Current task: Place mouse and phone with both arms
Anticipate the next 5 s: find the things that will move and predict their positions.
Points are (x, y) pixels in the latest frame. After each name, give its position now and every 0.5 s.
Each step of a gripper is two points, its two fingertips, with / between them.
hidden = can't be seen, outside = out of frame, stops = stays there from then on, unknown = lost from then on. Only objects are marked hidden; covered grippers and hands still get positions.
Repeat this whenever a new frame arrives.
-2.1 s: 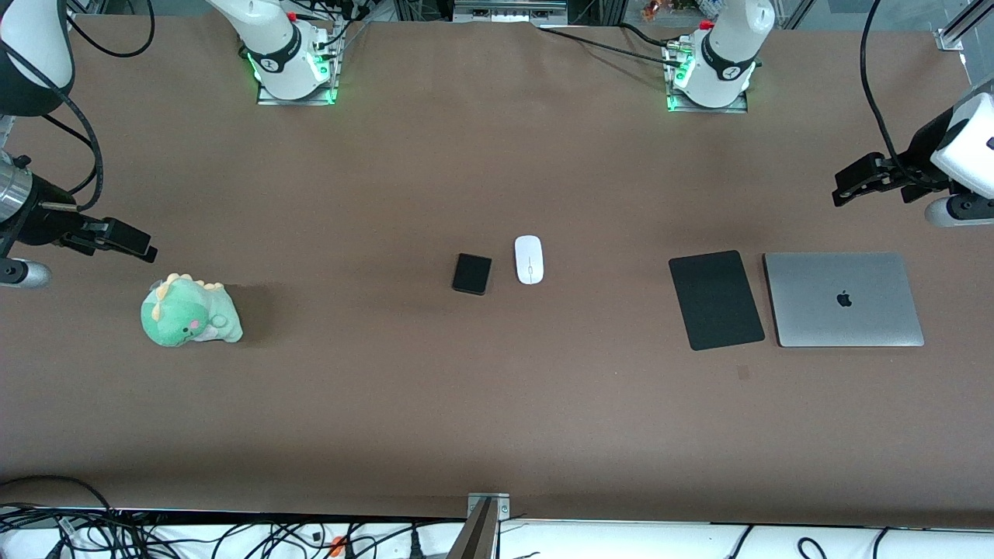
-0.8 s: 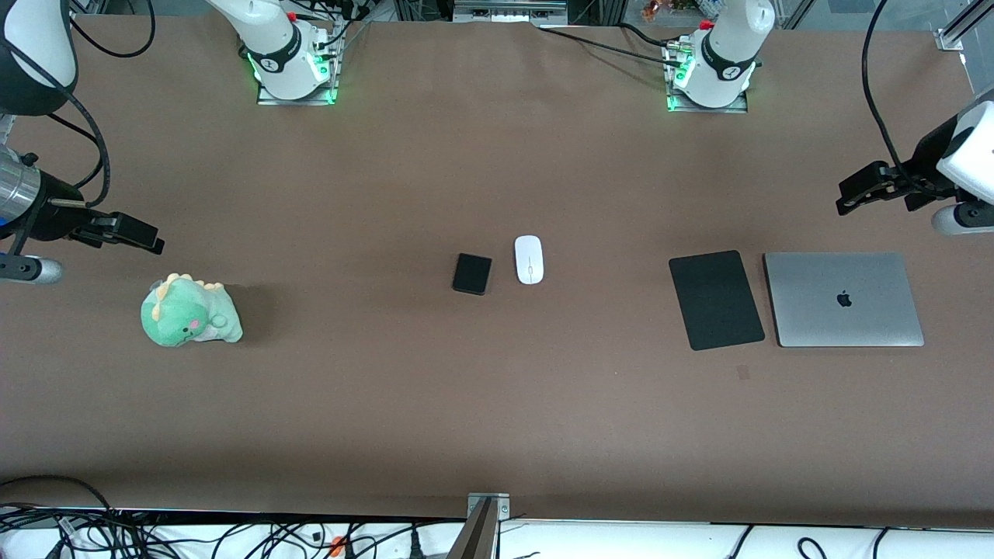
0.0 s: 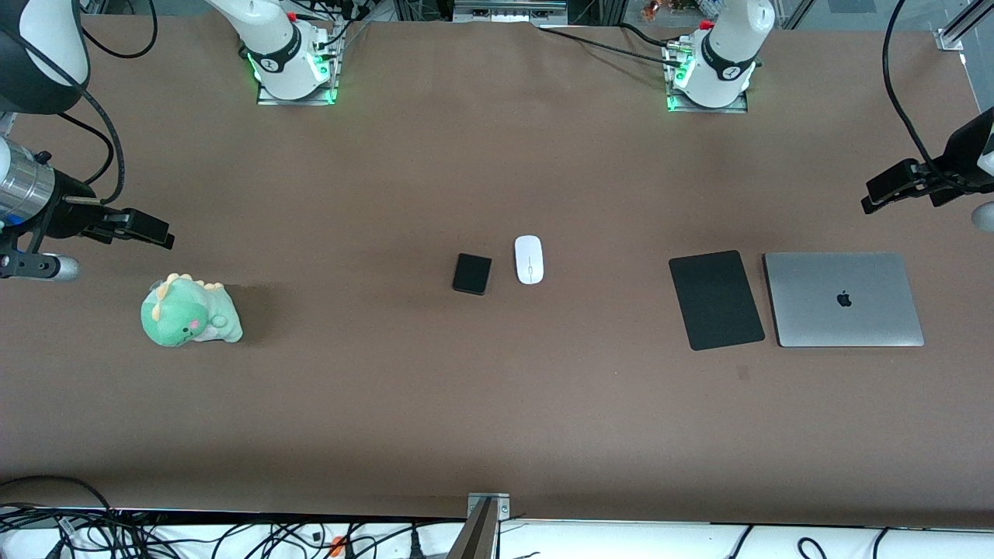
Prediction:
robot's left gripper: (866, 207)/(929, 200) (868, 202)/(931, 195) (863, 197)/(927, 191) (837, 193)/(902, 190) (781, 198)/(844, 200) (636, 219)/(691, 221) (546, 232)/(593, 228) (518, 239)/(559, 233) (509, 248)/(548, 243) (507, 253)/(545, 248) (511, 257)/(536, 254)
robot's right gripper: (115, 238)/(169, 243) (114, 238)/(169, 243) (114, 238)/(169, 243) (117, 237)/(171, 242) (118, 237)/(173, 242) (135, 240)/(189, 244) (141, 241)/(195, 244) (143, 235)/(196, 238) stops

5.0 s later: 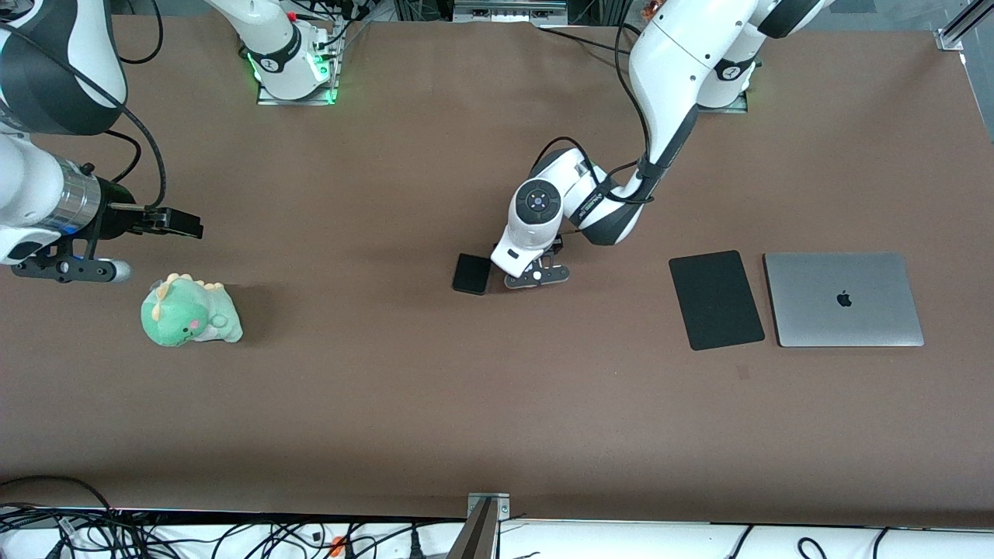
white computer mouse: (528, 259) hidden hidden hidden hidden (716, 295) stops
small black folded phone: (472, 273) (472, 273) (472, 273) (472, 273) (472, 273) (472, 273) (472, 273) (472, 273) (462, 279) (439, 289) (358, 312)
robot's left gripper: (512, 258)/(536, 254) (561, 273)/(587, 265) (647, 279)/(676, 272) (688, 287)/(715, 279) (701, 292)/(728, 284) (697, 292)/(724, 286) (702, 293)/(729, 287) (699, 297)/(740, 289) (736, 304)/(785, 292) (797, 286)/(854, 268) (838, 226)/(902, 208)
robot's right gripper: (145, 229)/(199, 233) (146, 229)/(200, 233) (176, 234)/(229, 239) (286, 253)/(335, 264) (387, 272)/(432, 281) (433, 274)/(474, 281) (452, 278)/(491, 284) (452, 278)/(491, 283) (454, 280)/(486, 285) (420, 292)/(455, 296) (331, 322)/(368, 323)

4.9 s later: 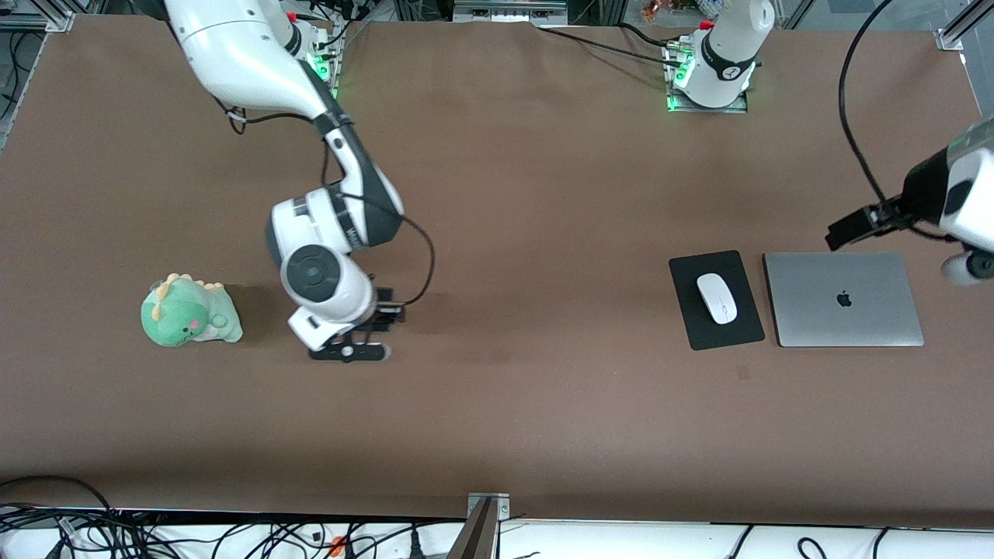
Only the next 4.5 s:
small black folded phone: (373, 311) (312, 316) (291, 314) stops
robot's left gripper: (830, 243)/(892, 224) (860, 186)/(929, 172) (859, 159)/(928, 148) (855, 160)/(923, 151) (855, 164)/(924, 157) (864, 166)/(932, 159) (869, 169)/(937, 161) stops
robot's right gripper: (356, 317)/(393, 318) (285, 327)/(320, 329) (276, 321)/(309, 320) (270, 322)/(306, 320) (265, 320)/(306, 318) (237, 316)/(280, 317) (167, 279)/(214, 282) (107, 233)/(158, 237) (93, 199)/(149, 204) (88, 205)/(146, 211)

